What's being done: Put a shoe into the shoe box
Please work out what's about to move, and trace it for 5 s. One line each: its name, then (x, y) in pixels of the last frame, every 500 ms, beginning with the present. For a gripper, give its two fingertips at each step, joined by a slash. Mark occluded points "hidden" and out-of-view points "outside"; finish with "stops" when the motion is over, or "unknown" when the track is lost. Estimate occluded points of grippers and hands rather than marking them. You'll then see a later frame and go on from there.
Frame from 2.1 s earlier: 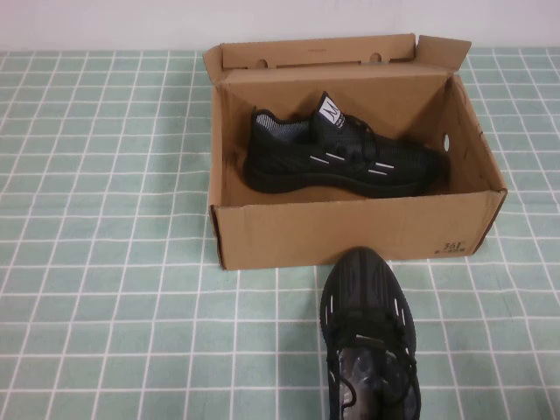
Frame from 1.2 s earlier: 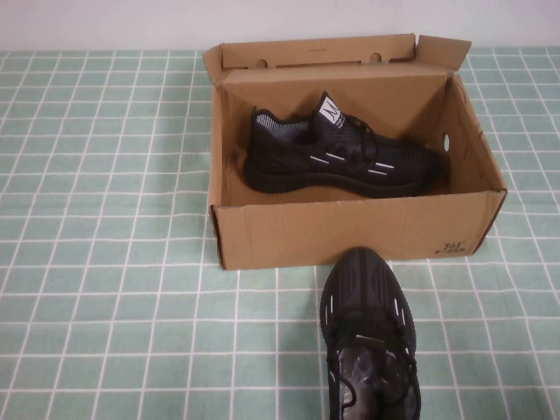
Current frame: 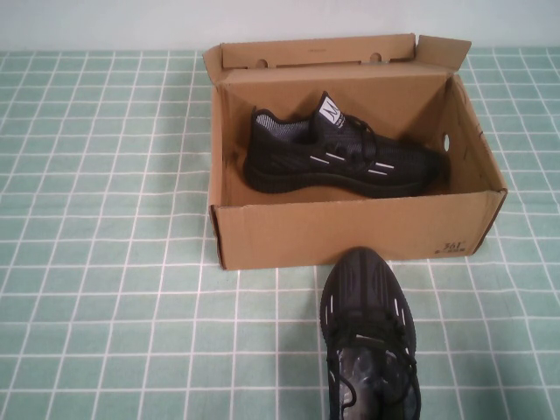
black sneaker: (369, 343) (369, 343) (369, 343) (369, 343) (369, 343) (369, 343) (369, 343) (369, 343) (369, 343) (369, 343) (375, 302)
robot's right gripper: outside outside outside outside outside (495, 269)/(496, 269) (336, 347)/(338, 346) (324, 387)/(354, 380) (290, 381)/(327, 373) (320, 409)/(322, 408) (328, 361)/(329, 361)

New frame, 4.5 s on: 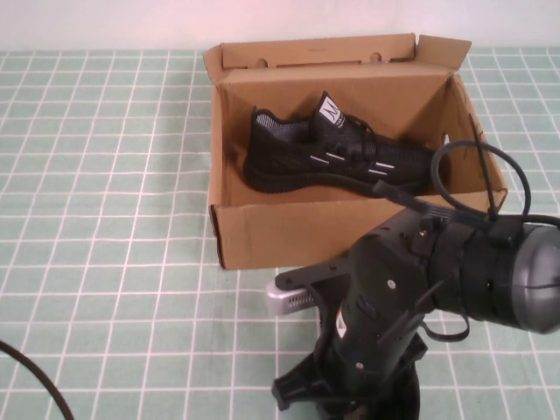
black sneaker: (369, 343) (375, 302) (382, 260) (388, 219) (394, 219) (401, 219) (403, 220) (404, 227) (405, 248) (396, 257) (386, 267)
robot's left gripper: outside outside (64, 318)/(64, 318) (152, 271)/(152, 271) (221, 238)/(222, 236) (219, 208)/(235, 167) (246, 175)/(264, 129) (293, 174)/(310, 141) (299, 166)/(303, 159) (295, 184)/(299, 179) (292, 184)/(297, 179)
robot's right gripper: (320, 409)/(322, 408) (328, 361)/(329, 361) (433, 236)/(434, 235) (467, 214)/(468, 213) (472, 228)/(472, 228) (469, 231)/(470, 230) (468, 233)/(468, 232) (466, 235)/(466, 234) (430, 290)/(455, 239) (372, 360)/(437, 290) (400, 204)/(456, 221)

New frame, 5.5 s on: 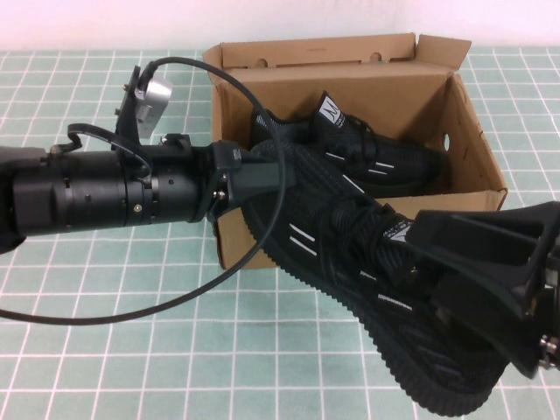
black sneaker: (377, 276) (374, 279) (375, 280) (372, 273) (382, 215) (396, 144) (402, 93) (375, 123) (348, 153) (340, 165) (336, 173)
robot's left gripper: (291, 179)/(297, 174) (290, 178)/(296, 174) (290, 181)/(296, 176) (289, 183)/(309, 166) (237, 163)/(254, 130) (175, 174)/(189, 142) (170, 200)/(170, 200) (62, 209)/(62, 209) outside stops
robot's right gripper: (450, 160)/(443, 233) (409, 144)/(404, 217) (368, 165)/(370, 200) (356, 190)/(357, 190) (346, 203)/(346, 203) (385, 151)/(386, 150) outside outside (318, 75)/(318, 75) (310, 97)/(310, 97) (299, 94)/(299, 94)

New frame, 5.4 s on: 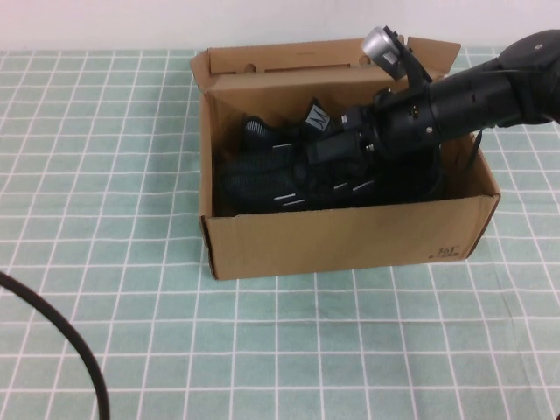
black sneaker: (333, 179) (334, 185) (335, 190) stops
robot's right gripper: (310, 115)/(310, 116) (305, 103)/(320, 116) (388, 79)/(400, 97) (444, 34)/(445, 34) outside outside outside outside stops

